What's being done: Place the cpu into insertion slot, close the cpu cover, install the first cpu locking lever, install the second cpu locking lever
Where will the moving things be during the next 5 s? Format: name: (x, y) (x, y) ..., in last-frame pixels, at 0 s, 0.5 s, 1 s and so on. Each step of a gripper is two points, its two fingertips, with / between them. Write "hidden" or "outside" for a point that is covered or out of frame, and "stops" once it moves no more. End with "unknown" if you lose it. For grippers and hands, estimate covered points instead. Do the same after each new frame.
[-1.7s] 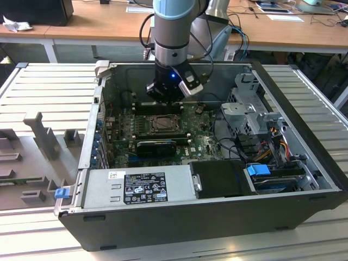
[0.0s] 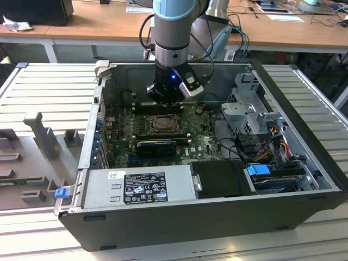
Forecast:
gripper: (169, 112)/(168, 112) (169, 112)/(168, 112) (169, 113)/(169, 113) (169, 113)/(169, 113) (169, 113)/(169, 113) (169, 108)/(169, 108) (170, 110)/(169, 110) (170, 113)/(170, 113) (170, 116)/(170, 116) (171, 114)/(171, 114) (172, 120)/(171, 120)

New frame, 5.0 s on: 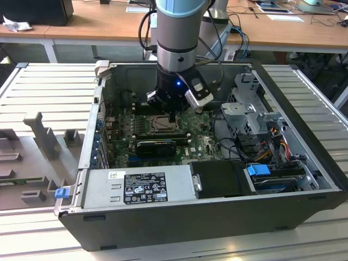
gripper: (172, 120)/(171, 120) (170, 122)/(169, 122) (169, 123)/(169, 123) (169, 123)/(169, 123) (169, 124)/(168, 124) (167, 125)/(167, 125) (158, 126)/(158, 126) (157, 127)/(157, 127) (156, 127)/(155, 127) (155, 130)/(155, 130) (153, 130)/(153, 130)

